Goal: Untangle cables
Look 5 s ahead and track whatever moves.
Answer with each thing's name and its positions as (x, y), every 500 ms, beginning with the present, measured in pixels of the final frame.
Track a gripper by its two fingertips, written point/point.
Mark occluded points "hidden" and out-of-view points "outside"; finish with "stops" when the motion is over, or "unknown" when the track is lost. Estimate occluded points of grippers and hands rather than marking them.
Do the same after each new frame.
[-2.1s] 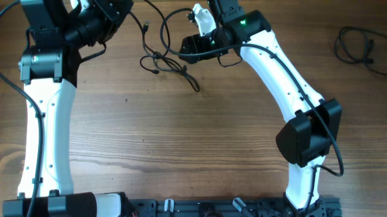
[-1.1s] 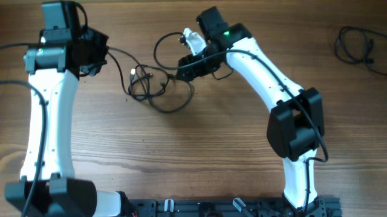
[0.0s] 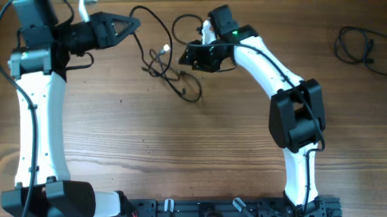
black cable with silver plug: (154, 46) (154, 41) (149, 43) (143, 45) (137, 47) (138, 51) (141, 55) (109, 64) (96, 77) (150, 74) (164, 81)
black cable with small plugs: (178, 80) (177, 77) (172, 81) (166, 84) (160, 88) (178, 75) (202, 58) (217, 54) (230, 57) (242, 71) (325, 100)
robot's left gripper: (138, 22)/(138, 22) (132, 14)/(132, 14) (129, 8)/(129, 8) (120, 7)/(120, 7) (120, 7)/(120, 7) (120, 7)/(120, 7) (106, 39)/(106, 39) (47, 63)/(48, 63) (81, 47)/(81, 47) (129, 52)/(129, 52) (156, 60)/(156, 60)
robot's right gripper: (180, 62)/(192, 67) (171, 65)/(181, 68) (172, 77)/(179, 71) (166, 76)/(178, 77) (151, 89)/(163, 93) (155, 97)/(156, 97) (219, 57)/(220, 57) (269, 36)/(269, 36) (252, 38)/(252, 38) (278, 23)/(278, 23) outside

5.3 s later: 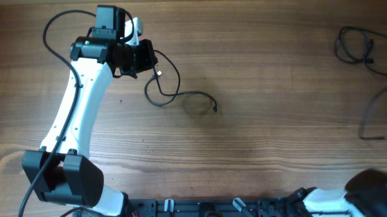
black cable with silver plug: (173, 86) (174, 87) (175, 88) (176, 89) (175, 86) (174, 85) (174, 84) (198, 69) (269, 20) (344, 18) (328, 32)
black cable with small plugs: (374, 118) (368, 117) (363, 117) (358, 116) stops
robot's left gripper: (156, 60)/(156, 60) (156, 60)/(156, 60) (145, 64)/(168, 56) (161, 68)/(183, 63) (94, 68)/(117, 49) (77, 76)/(100, 54) (65, 82)/(86, 56) stops
robot's right gripper: outside outside outside (334, 3)/(360, 18) (223, 24)/(247, 28) (152, 55)/(166, 60) (139, 54)/(147, 58) (170, 39)/(170, 39) outside outside outside

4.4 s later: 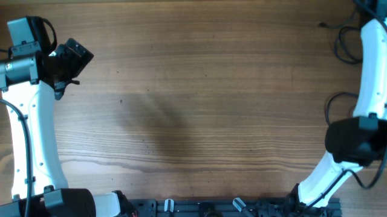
black cable with silver plug: (348, 15) (332, 29) (327, 35) stops
robot's left gripper: (65, 82)/(86, 56) (65, 82)/(86, 56) (65, 82)/(86, 56) (65, 82)/(86, 56) (65, 82)/(86, 56) (65, 82)/(87, 56) (65, 83)/(87, 56) (65, 82)/(87, 56) (65, 82)/(87, 56) (65, 83)/(87, 57) (86, 54)/(118, 45)
robot's right gripper: outside outside outside/(338, 8) (287, 25)/(319, 36) (281, 45)/(316, 46) (278, 66)/(317, 47) (268, 111)/(304, 96) (266, 117)/(299, 106) stops

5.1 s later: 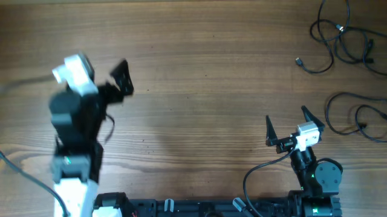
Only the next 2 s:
robot's left gripper: (94, 68)/(125, 61) (107, 102)/(140, 108) (112, 112)/(145, 119) stops

